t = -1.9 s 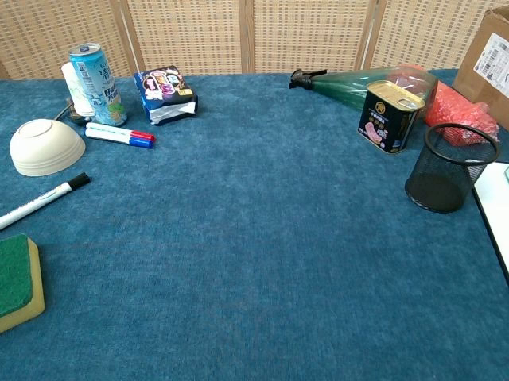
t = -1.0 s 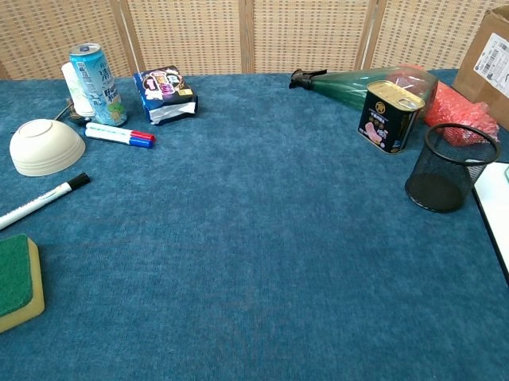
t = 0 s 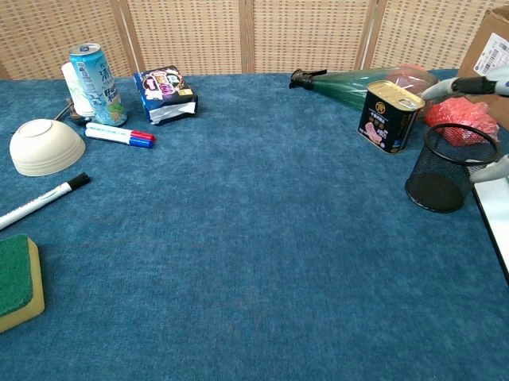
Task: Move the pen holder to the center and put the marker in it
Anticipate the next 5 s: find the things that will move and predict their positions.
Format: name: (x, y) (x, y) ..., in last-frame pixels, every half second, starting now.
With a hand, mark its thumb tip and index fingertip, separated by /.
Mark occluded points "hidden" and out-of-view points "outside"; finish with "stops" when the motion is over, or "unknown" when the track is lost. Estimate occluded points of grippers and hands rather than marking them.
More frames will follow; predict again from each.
black mesh pen holder: (449, 168) (451, 171) (449, 167) (366, 173) (242, 193) (182, 207) (191, 212) (196, 214) stops
right robot hand: (472, 179)/(422, 96) (456, 184)/(421, 128) (448, 183)/(422, 133) (369, 197)/(331, 140) (243, 226)/(196, 166) (177, 238)/(135, 182) (184, 232)/(131, 158) (238, 172)/(175, 70) (365, 99)/(314, 6) outside outside

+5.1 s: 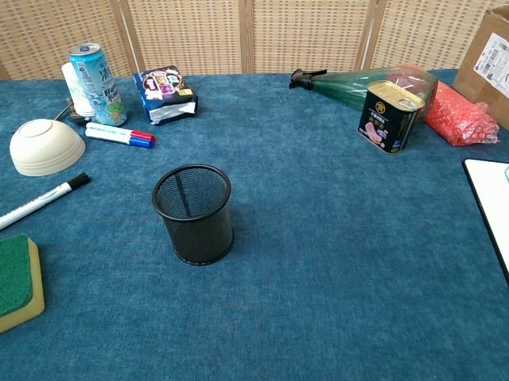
white marker with black cap: (41, 202) (41, 202) (41, 202) (41, 202) (41, 202) (41, 202) (43, 201) (47, 201) (50, 201) (50, 201) (64, 201)
left robot hand: outside outside (0, 184)/(10, 138) (0, 197)/(24, 154) (6, 203)/(34, 160) (18, 209)/(43, 168) (33, 214)/(57, 174) (55, 217)/(78, 177) (52, 213)/(75, 173) (51, 215)/(73, 177) (76, 221)/(100, 182)

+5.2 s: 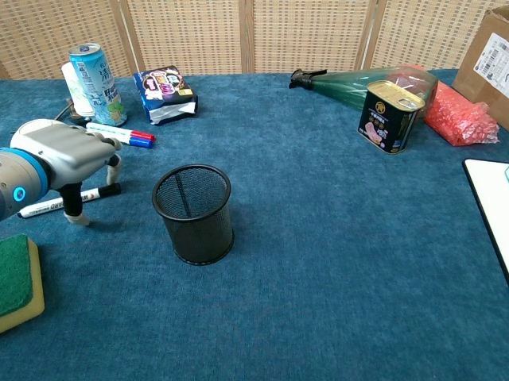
white marker with black cap: (69, 201) (77, 202) (77, 202) (77, 202) (77, 202) (77, 205) (79, 202) (81, 193) (86, 181) (99, 155) (117, 122)
left robot hand: (87, 223)/(111, 183) (96, 220)/(120, 180) (77, 215)/(98, 177) (81, 220)/(97, 188) (85, 212)/(97, 193) (90, 211)/(98, 196) (92, 209)/(98, 195) (92, 199)/(97, 185) (93, 187)/(98, 171) (104, 160)/(109, 137) (120, 124)/(124, 90)

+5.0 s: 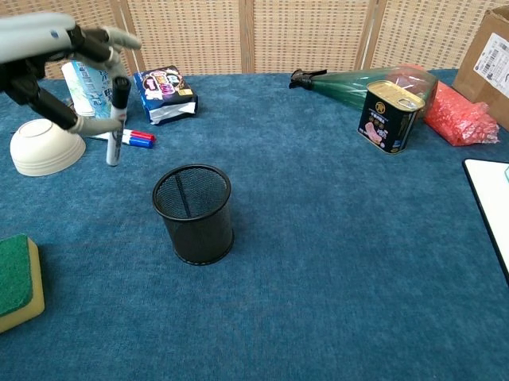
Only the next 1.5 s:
white marker with black cap: (117, 122) (138, 90) (187, 176) (203, 190)
left robot hand: (120, 124)/(124, 90) (138, 95)/(145, 60) (174, 152)/(190, 121) (153, 132)/(180, 78)

